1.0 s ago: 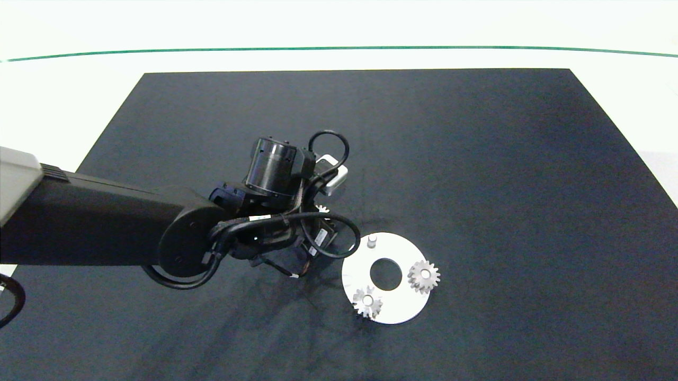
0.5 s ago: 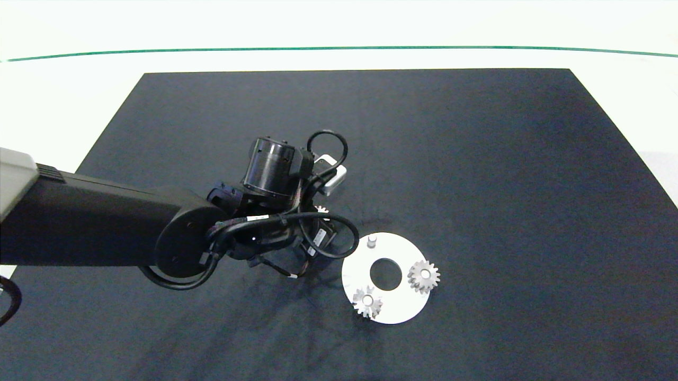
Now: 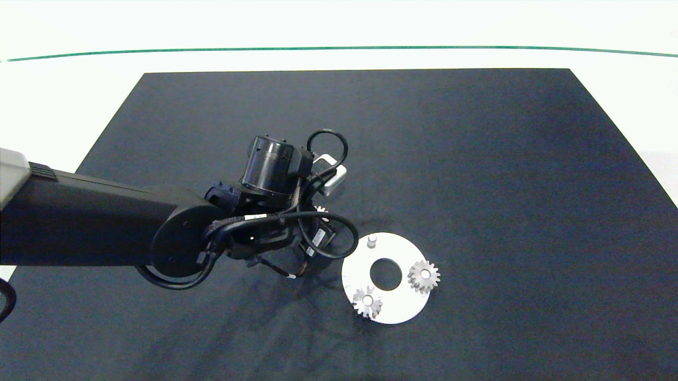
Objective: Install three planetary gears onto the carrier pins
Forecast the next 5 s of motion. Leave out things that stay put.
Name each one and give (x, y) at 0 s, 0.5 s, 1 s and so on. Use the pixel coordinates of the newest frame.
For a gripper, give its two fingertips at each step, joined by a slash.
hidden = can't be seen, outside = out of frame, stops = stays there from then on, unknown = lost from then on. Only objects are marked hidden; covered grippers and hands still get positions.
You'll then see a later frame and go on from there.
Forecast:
small silver gear: (317, 218) (330, 222) (347, 231) (365, 238) (373, 236) stops
robot's left gripper: (320, 217)/(324, 222) (326, 216)/(331, 221) (352, 234)/(357, 240) (367, 240)/(372, 246) (378, 236)/(383, 242) stops

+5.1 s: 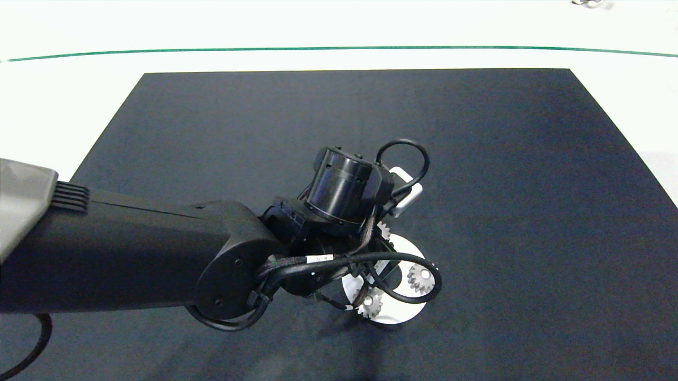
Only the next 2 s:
robot's left gripper: (378, 235)/(383, 240) (372, 234)/(377, 240) (354, 215)/(396, 260) (317, 198)/(362, 242) (136, 144)/(206, 185)

